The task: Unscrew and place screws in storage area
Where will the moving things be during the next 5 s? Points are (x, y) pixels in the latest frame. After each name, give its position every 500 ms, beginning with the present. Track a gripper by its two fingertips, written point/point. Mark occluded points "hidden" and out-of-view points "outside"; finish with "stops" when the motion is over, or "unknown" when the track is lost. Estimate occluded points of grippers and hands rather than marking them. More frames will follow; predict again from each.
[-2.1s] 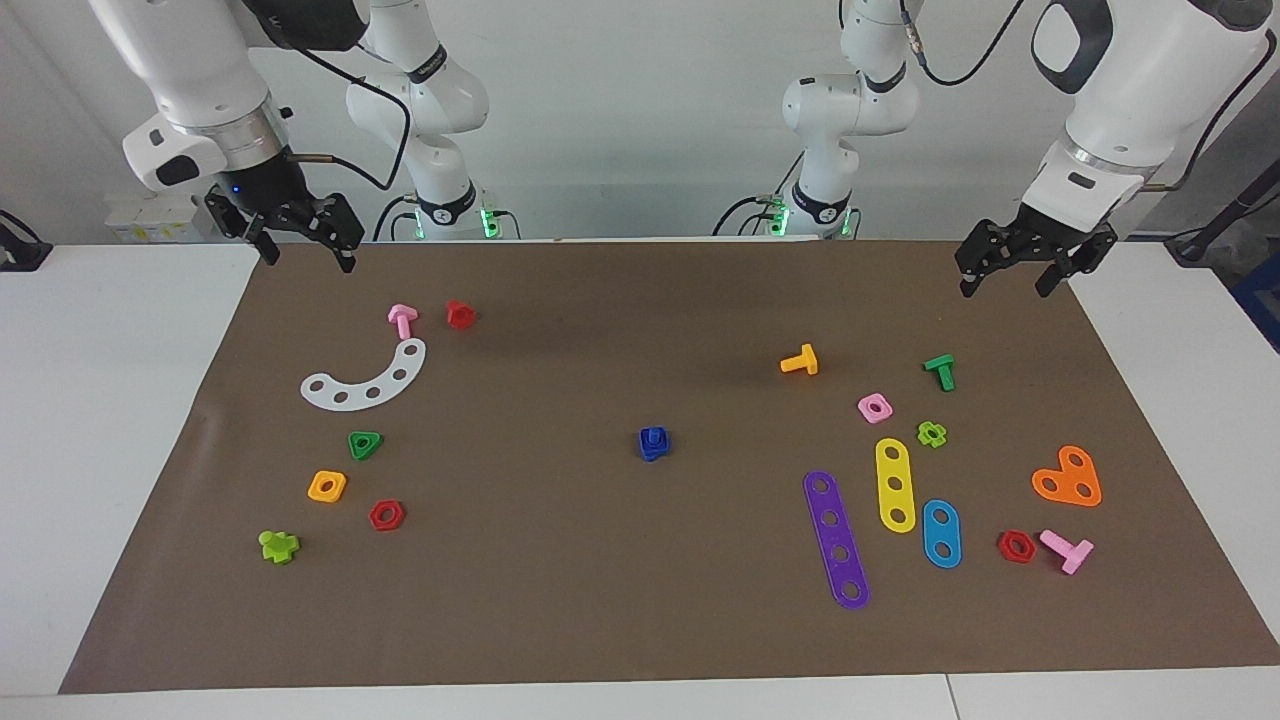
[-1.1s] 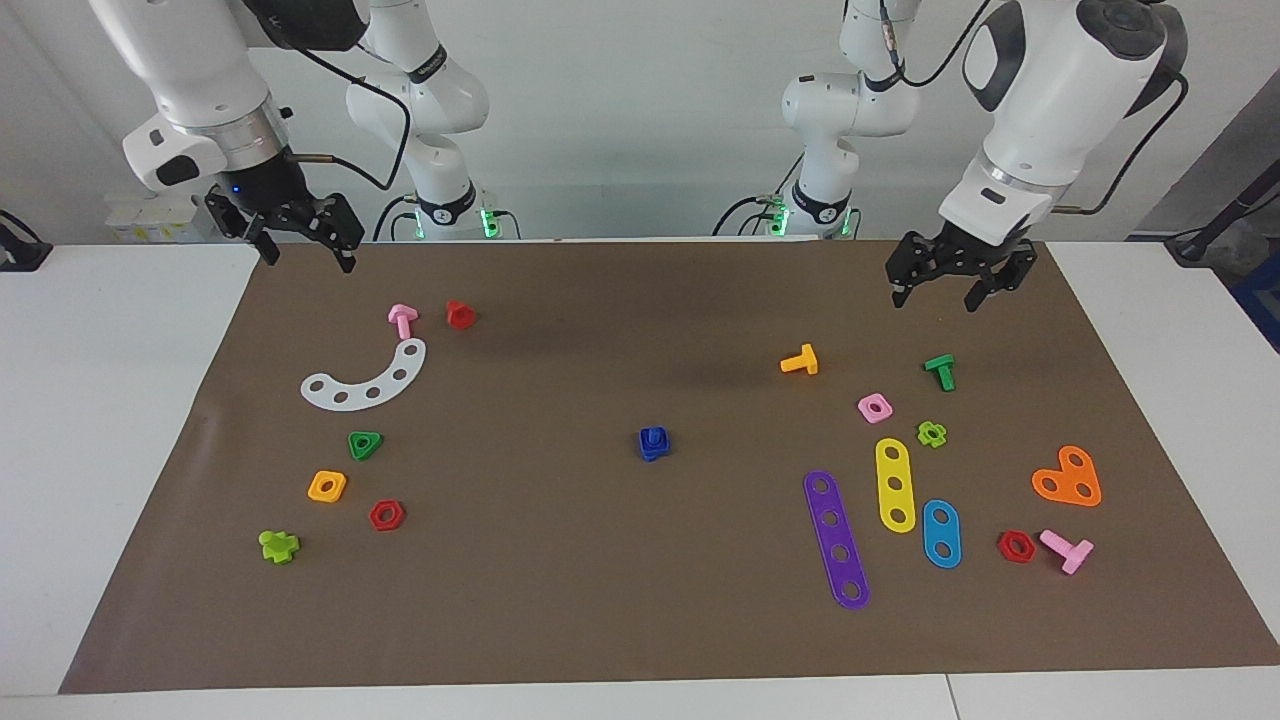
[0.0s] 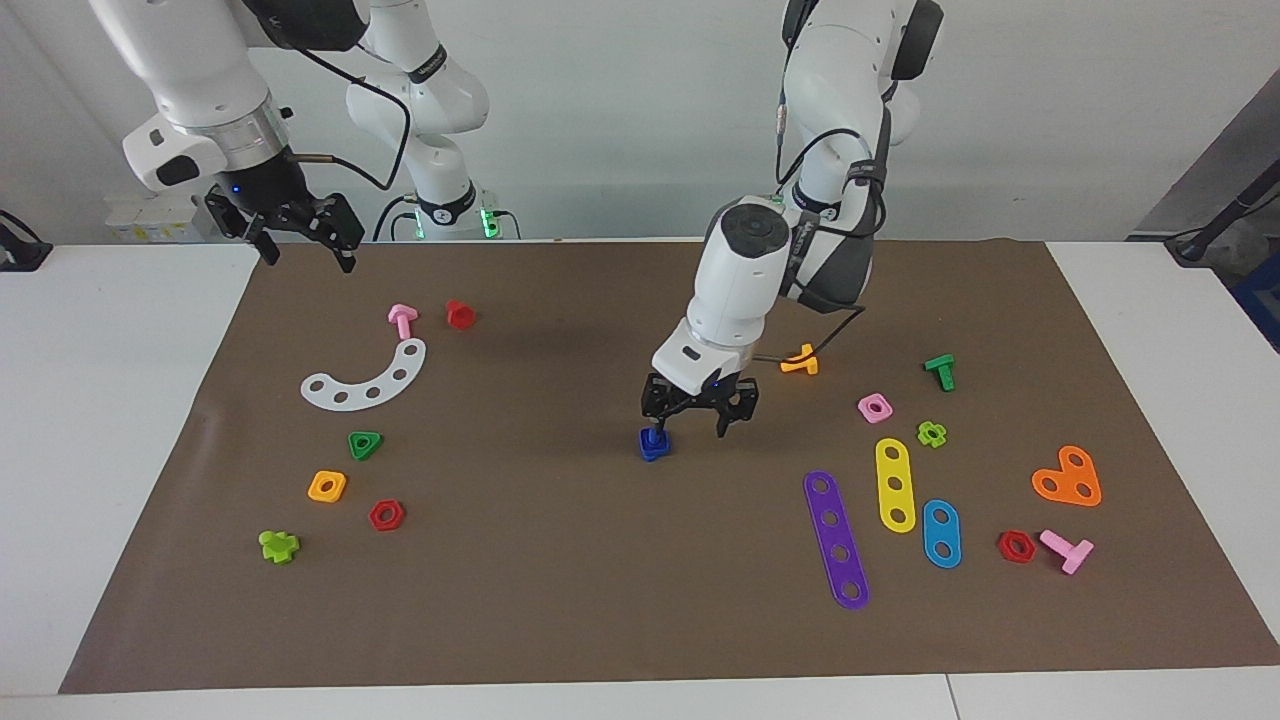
blue square nut: (652, 438) (652, 438) (652, 438) (652, 438) (652, 438) (653, 438) (654, 437) (654, 436) (658, 429) (709, 442) (781, 458)
robot's left gripper: (661, 431)/(718, 433) (642, 446)/(695, 450) (635, 445)/(686, 450) (634, 444)/(682, 450) (636, 446)/(680, 451) (638, 446)/(677, 451) (639, 446)/(667, 450) (639, 446)/(667, 449) (642, 437)/(671, 440) (687, 447)/(717, 447) (791, 470)/(821, 472)

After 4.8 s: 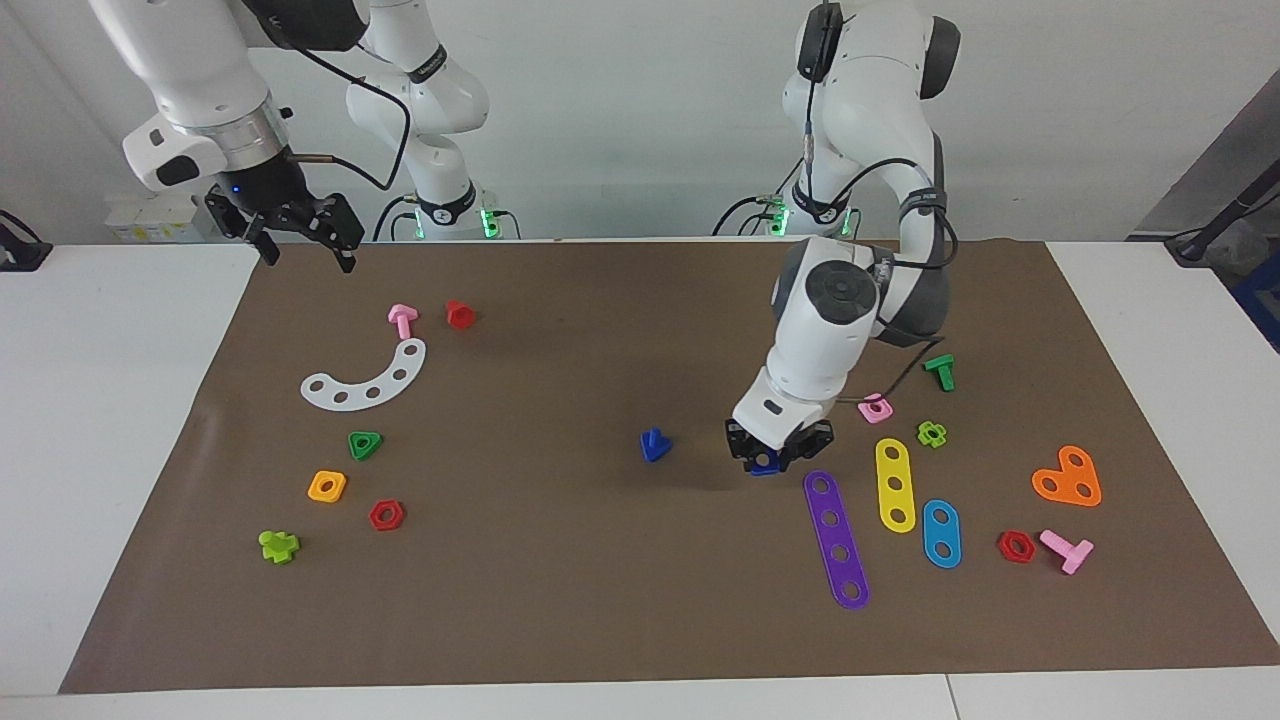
blue square nut: (764, 464) (806, 449) stops
robot's left gripper: (750, 467)/(780, 467) (806, 452)/(835, 455) (800, 447)/(828, 451) (795, 446)/(839, 454) (827, 445)/(885, 453) (909, 416)/(969, 418) (945, 366)/(1009, 367) (958, 318)/(1026, 320) (957, 306)/(1025, 307) stops
robot's right gripper: (275, 259)/(346, 266) (275, 259)/(346, 266) (275, 259)/(346, 266) (275, 259)/(346, 266) (275, 259)/(346, 266) (286, 259)/(358, 265) (394, 314)/(463, 313) (586, 406)/(645, 407) (636, 434)/(684, 435) (642, 442)/(671, 443) (642, 443)/(666, 443)

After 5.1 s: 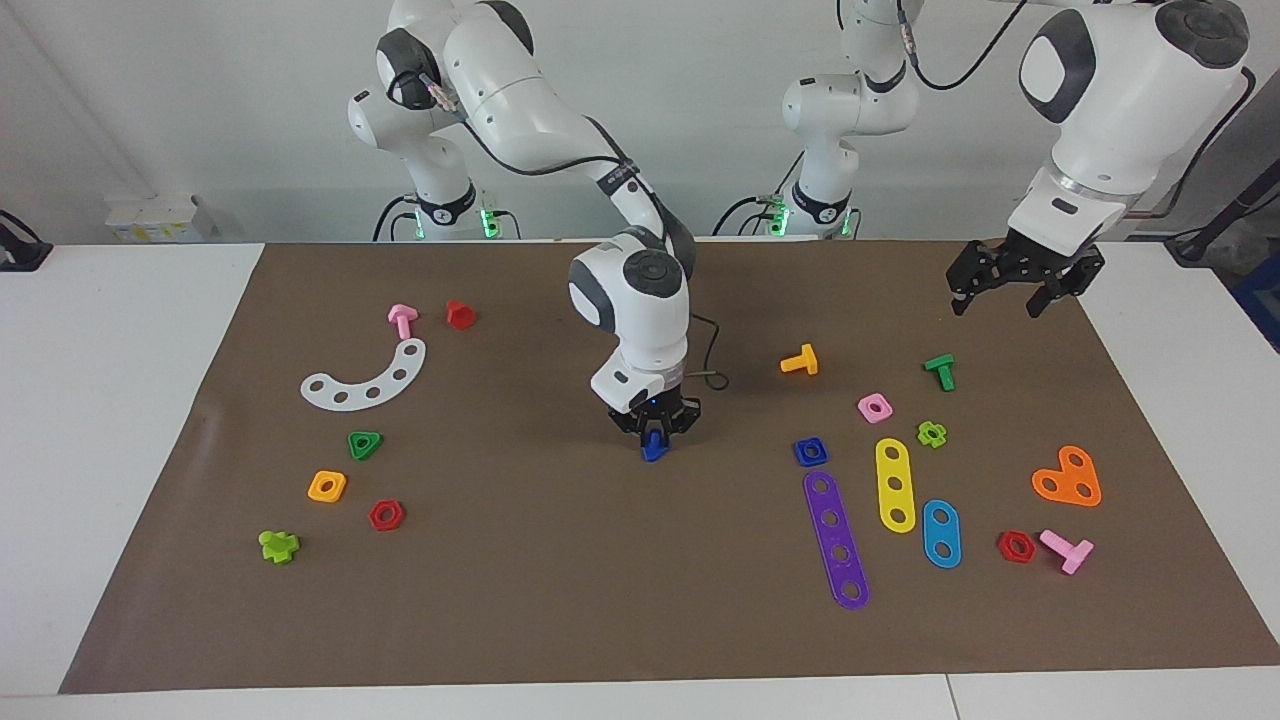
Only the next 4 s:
blue triangular-head screw: (654, 446) (632, 455) (496, 436) (424, 431) (415, 439) stops
robot's right gripper: (642, 444)/(664, 444) (626, 454)/(638, 454) (465, 427)/(478, 427) (404, 430)/(415, 430) (400, 435)/(412, 435) (363, 432)/(416, 434) (283, 325)/(351, 333) (248, 251)/(317, 261) (250, 253)/(320, 263)

